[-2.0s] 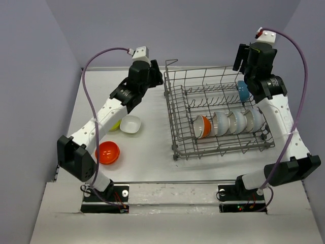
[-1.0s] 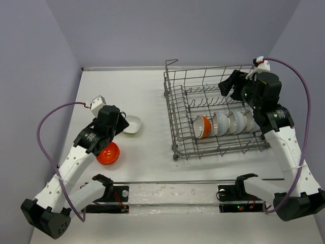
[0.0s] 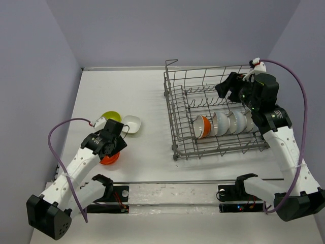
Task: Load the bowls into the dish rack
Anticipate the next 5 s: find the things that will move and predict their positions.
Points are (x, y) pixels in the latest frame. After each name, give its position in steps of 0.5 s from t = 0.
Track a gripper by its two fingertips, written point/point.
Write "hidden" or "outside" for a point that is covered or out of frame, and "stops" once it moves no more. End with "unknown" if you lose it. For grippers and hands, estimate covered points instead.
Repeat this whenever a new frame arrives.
orange bowl: (107, 152) (107, 152) (107, 152) (107, 152) (107, 152) (108, 152) (109, 150) (111, 148) (112, 146) (114, 144) (115, 144)
orange bowl: (108, 154) (108, 154) (108, 154) (108, 154) (108, 154) (109, 153) (110, 152) (111, 150) (113, 148) (114, 146) (115, 145)
robot's left gripper: (116, 150)/(123, 146) (114, 151)/(120, 147) (113, 150)/(119, 146) (114, 146)/(120, 142) (115, 145)/(120, 143) (117, 145)/(119, 143) (120, 144)/(120, 144) (121, 142)/(121, 142) (120, 137)/(120, 137) stops

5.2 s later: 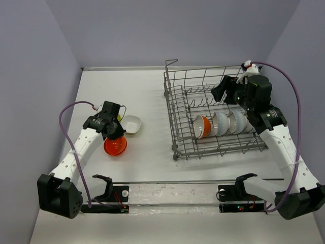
orange bowl: (115, 144) (115, 144) (115, 144) (114, 144) (113, 143) (116, 135) (125, 131) (146, 146) (146, 150) (150, 150) (151, 150)
robot's left gripper: (121, 136)/(121, 136) (120, 136)/(123, 134) (119, 138)/(125, 135) (121, 138)/(125, 136) (122, 136)/(122, 136) (119, 129)/(119, 129) (137, 126)/(137, 126) (157, 148)/(157, 148) (160, 151)/(160, 151) (160, 151)/(164, 151) (153, 149)/(163, 151)

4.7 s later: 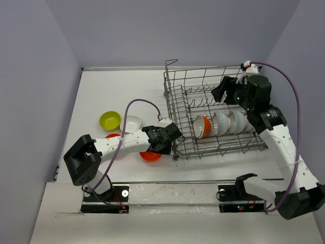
robot's left gripper: (158, 150)/(166, 151) (153, 145)/(163, 146) (130, 140)/(140, 137) (110, 143)/(118, 136) (104, 144)/(111, 137) (108, 151)/(115, 145) (110, 153)/(117, 147) (111, 146)/(119, 141) (100, 147)/(108, 140) (106, 155)/(113, 148) (108, 154)/(114, 148)

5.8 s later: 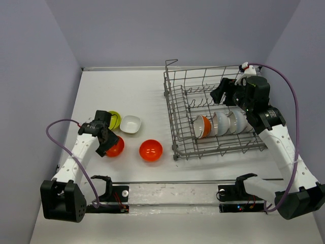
orange bowl: (113, 146) (113, 146) (113, 146) (115, 144) (118, 143) (123, 143) (126, 142) (129, 133) (135, 112) (140, 94) (146, 92)
robot's left gripper: (106, 153)/(115, 145) (105, 156)/(115, 146) (107, 158)/(118, 148) (111, 155)/(117, 149) (113, 153)/(115, 151) (115, 151)/(115, 151) (116, 147)/(116, 147) (120, 139)/(120, 139) (127, 119)/(127, 119) (131, 99)/(131, 99) (136, 96)/(136, 96)
robot's right gripper: (210, 93)/(224, 93) (210, 93)/(224, 93) (210, 93)/(224, 93) (210, 93)/(224, 93) (210, 93)/(224, 93) (210, 93)/(224, 93) (210, 93)/(223, 93) (209, 94)/(222, 94) (191, 84)/(204, 84) (162, 84)/(176, 81) (155, 84)/(168, 81)

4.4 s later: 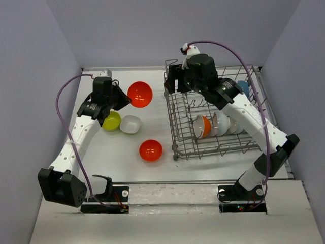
orange bowl: (140, 95) (145, 92) (149, 93) (148, 92) (148, 91) (148, 91) (149, 93) (150, 94) (150, 94) (151, 93) (153, 93)
robot's left gripper: (131, 100)/(131, 100) (135, 96)/(135, 96) (139, 96)/(139, 96) (138, 95)/(138, 95) (139, 95)/(139, 95) (138, 95)/(138, 95) (139, 98)/(139, 98) (140, 98)/(140, 98) (140, 98)/(140, 98) (141, 96)/(141, 96) (143, 98)/(149, 96)
robot's right gripper: (165, 84)/(179, 80) (155, 85)/(167, 81) (156, 85)/(168, 81) (158, 85)/(167, 82) (157, 87)/(163, 85) (157, 87)/(163, 85) (157, 86)/(163, 84) (159, 85)/(162, 84) (160, 85)/(162, 85) (162, 85)/(162, 85) (164, 85)/(164, 85)

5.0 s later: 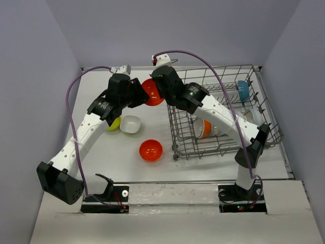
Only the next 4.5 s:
orange bowl: (153, 93) (156, 90) (203, 67) (229, 64) (230, 67) (231, 72) (232, 77) (232, 80) (236, 81) (234, 83)
robot's left gripper: (143, 99)/(149, 96) (140, 90)/(150, 87) (129, 86)/(139, 84) (133, 95)/(143, 93) (130, 95)/(142, 94) (133, 99)/(145, 98) (135, 99)/(147, 99) (138, 102)/(151, 102) (143, 105)/(156, 105) (143, 105)/(156, 105)
robot's right gripper: (164, 85)/(165, 85) (169, 83)/(170, 82) (218, 62)/(218, 62) (239, 55)/(240, 55) (236, 58)/(237, 58) (235, 67)/(236, 66) (236, 70)/(237, 69) (237, 72)/(238, 72) (241, 73)/(241, 73) (239, 75)/(239, 75)

